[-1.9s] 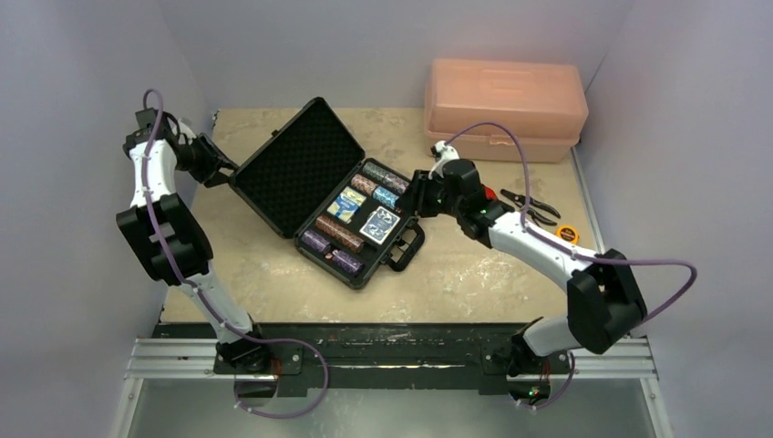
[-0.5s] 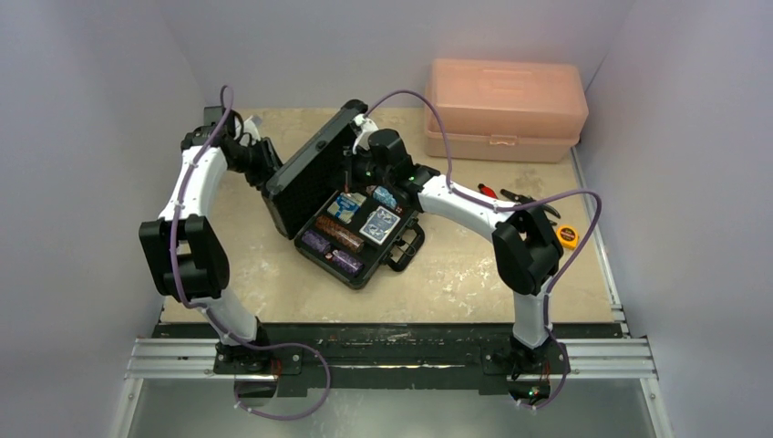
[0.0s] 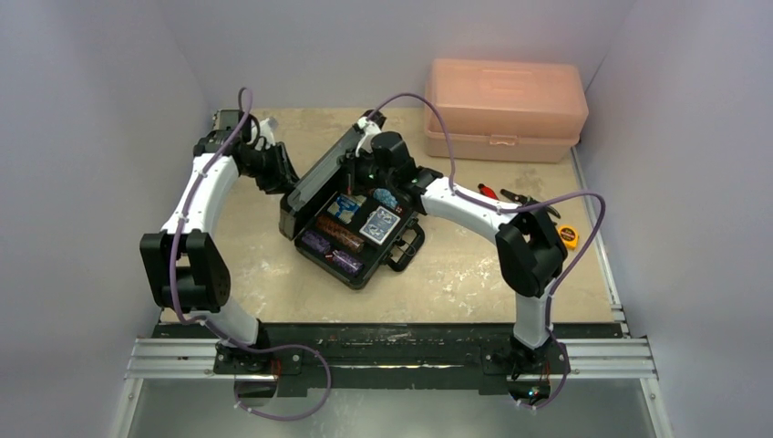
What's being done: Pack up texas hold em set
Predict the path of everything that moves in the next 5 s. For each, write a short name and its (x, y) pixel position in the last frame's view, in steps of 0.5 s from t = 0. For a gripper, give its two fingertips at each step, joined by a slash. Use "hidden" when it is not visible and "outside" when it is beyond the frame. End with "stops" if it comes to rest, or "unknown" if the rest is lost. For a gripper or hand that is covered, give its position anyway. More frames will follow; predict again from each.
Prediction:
black poker set case: (349, 203) (354, 209) (355, 215) (357, 216) stops
robot's left gripper: (297, 190)/(304, 187) (306, 197)/(314, 194) (317, 207)/(326, 205) (325, 214)/(343, 214) (341, 218)/(358, 220) (350, 223)/(366, 226) (353, 226)/(368, 228) (355, 225)/(371, 228) (362, 227)/(374, 230) (372, 231)/(379, 233) (372, 232)/(378, 234)
robot's right gripper: (330, 186)/(330, 186) (349, 202)/(349, 202) (367, 221)/(367, 221) (374, 228)/(374, 228) (380, 228)/(380, 228) (389, 231)/(389, 231) (406, 218)/(406, 218) (438, 205)/(463, 211) (442, 233)/(463, 240) (432, 241)/(444, 245) (426, 247)/(431, 249)

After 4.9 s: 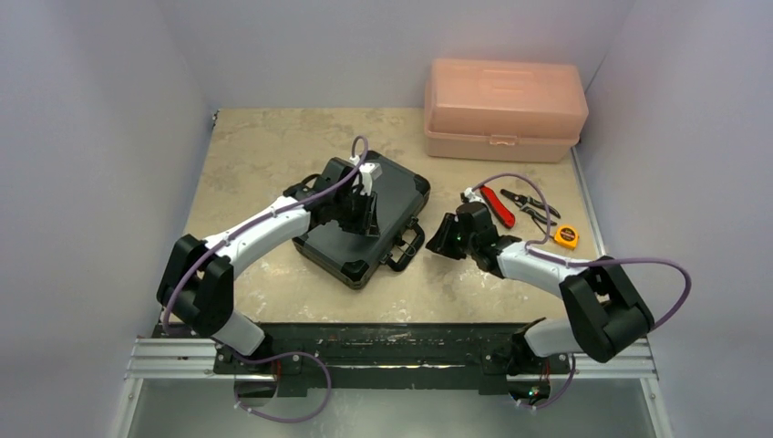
robot's right gripper: (427, 245)/(434, 247) (423, 252)/(426, 253) (417, 254)/(419, 254) (415, 255)/(415, 255) (413, 256)/(413, 256) (413, 255)/(413, 255) (404, 240)/(404, 240) (401, 240)/(401, 240) (401, 240)/(401, 240) stops

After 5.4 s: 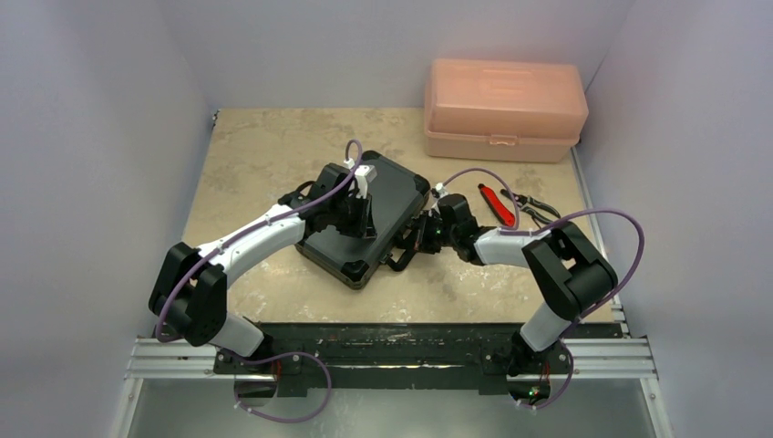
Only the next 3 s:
robot's left gripper: (371, 234)/(375, 235) (369, 236)/(373, 237) (364, 242)/(369, 243) (346, 242)/(362, 246) (315, 219)/(348, 229) (268, 207)/(310, 218) (260, 213)/(302, 223)
robot's right gripper: (400, 246)/(400, 246) (400, 248)/(400, 248) (401, 247)/(401, 247) (409, 226)/(424, 227) (423, 203)/(454, 202) (449, 190)/(480, 191) (452, 193)/(483, 195)

